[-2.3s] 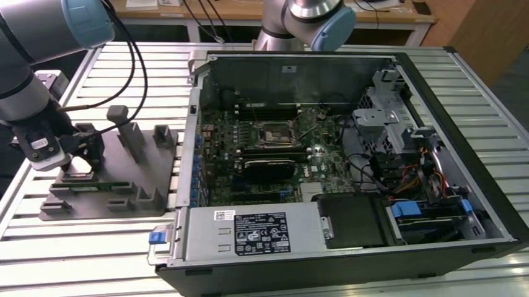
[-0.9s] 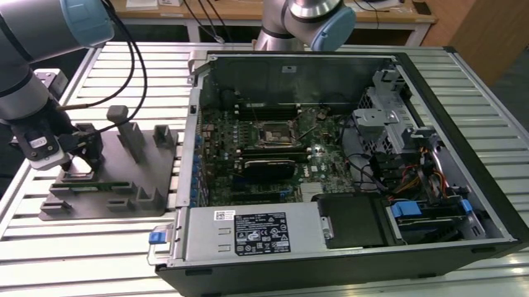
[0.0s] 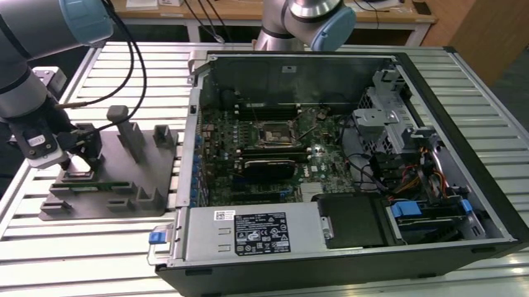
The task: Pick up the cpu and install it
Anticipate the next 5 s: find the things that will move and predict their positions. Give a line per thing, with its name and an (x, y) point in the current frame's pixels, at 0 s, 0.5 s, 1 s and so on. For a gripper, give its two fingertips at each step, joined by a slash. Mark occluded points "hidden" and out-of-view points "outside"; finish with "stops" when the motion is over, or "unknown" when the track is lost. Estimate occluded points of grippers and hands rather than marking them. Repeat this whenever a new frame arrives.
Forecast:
silver square CPU: (79, 165) (78, 163) (75, 160) (73, 158) (70, 155) (68, 153) (66, 151) (64, 148) (62, 146) (60, 144) (58, 142)
gripper: (97, 168)/(74, 169) (96, 166)/(72, 167) (94, 164)/(70, 164) (92, 162)/(68, 162) (91, 160)/(66, 160) (89, 157)/(64, 158) (87, 155)/(62, 156) (86, 153)/(60, 154) (84, 151)/(59, 152) (82, 149)/(57, 150) (81, 147)/(55, 148)

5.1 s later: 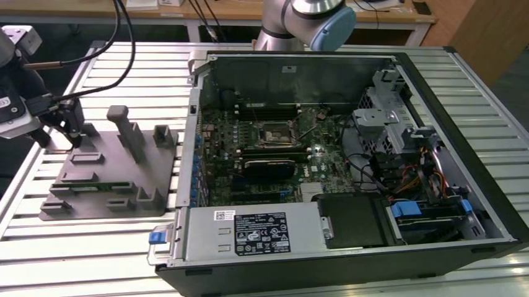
silver square CPU: (58, 142) (56, 140) (54, 138) (52, 136) (50, 133) (48, 131) (45, 129) (43, 126) (41, 123) (38, 120) (35, 117)
gripper: (81, 147)/(55, 147) (79, 145)/(53, 145) (77, 143)/(51, 143) (76, 141)/(49, 141) (74, 138)/(47, 139) (72, 136)/(45, 136) (70, 133)/(43, 134) (68, 131)/(40, 132) (66, 128)/(38, 129) (64, 125)/(35, 126) (62, 122)/(33, 123)

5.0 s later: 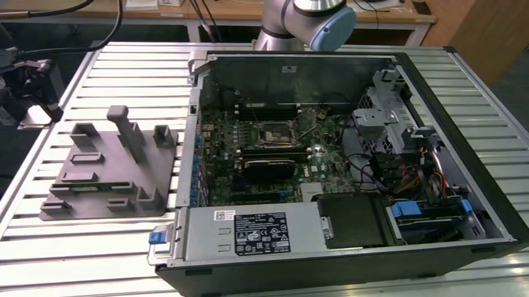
silver square CPU: (35, 117) (32, 114) (29, 111) (25, 106) (21, 102) (17, 97) (12, 91) (9, 86) (5, 81) stops
gripper: (62, 122)/(33, 123) (59, 119)/(30, 120) (57, 116)/(27, 116) (54, 112)/(23, 113) (50, 108)/(19, 108) (46, 103)/(15, 103) (43, 98)/(10, 98) (39, 93)/(6, 93) stops

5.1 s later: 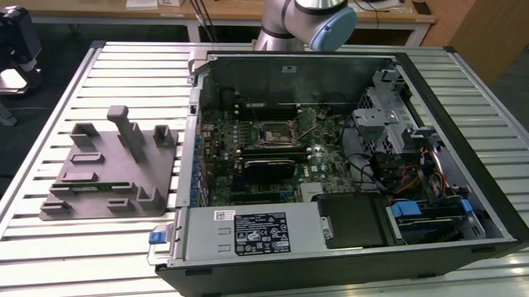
silver square CPU: (10, 81) (17, 81) (26, 81) (37, 81) (48, 81) (61, 81) (74, 80) (87, 80) (99, 80) (111, 80) (122, 80)
gripper: (40, 89)/(7, 89) (47, 89)/(14, 89) (56, 89)/(23, 89) (66, 89)/(33, 89) (77, 89)/(44, 89) (89, 88)/(57, 89) (102, 88)/(69, 89) (114, 88)/(82, 89) (125, 88)/(94, 89) (137, 88)/(105, 88) (147, 88)/(116, 88)

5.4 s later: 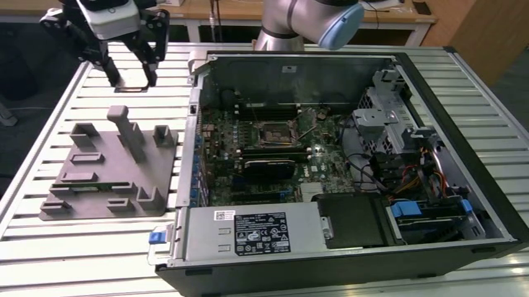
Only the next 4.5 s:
silver square CPU: (131, 80) (143, 80) (153, 80) (164, 80) (175, 80) (188, 80) (200, 79) (213, 79) (226, 79) (239, 79)
gripper: (155, 88)/(124, 88) (165, 88)/(134, 88) (175, 88)/(144, 88) (185, 88)/(154, 88) (195, 88)/(165, 88) (206, 88)/(176, 88) (219, 88)/(189, 88) (232, 88)/(202, 88) (244, 88)/(215, 88) (257, 87)/(228, 88)

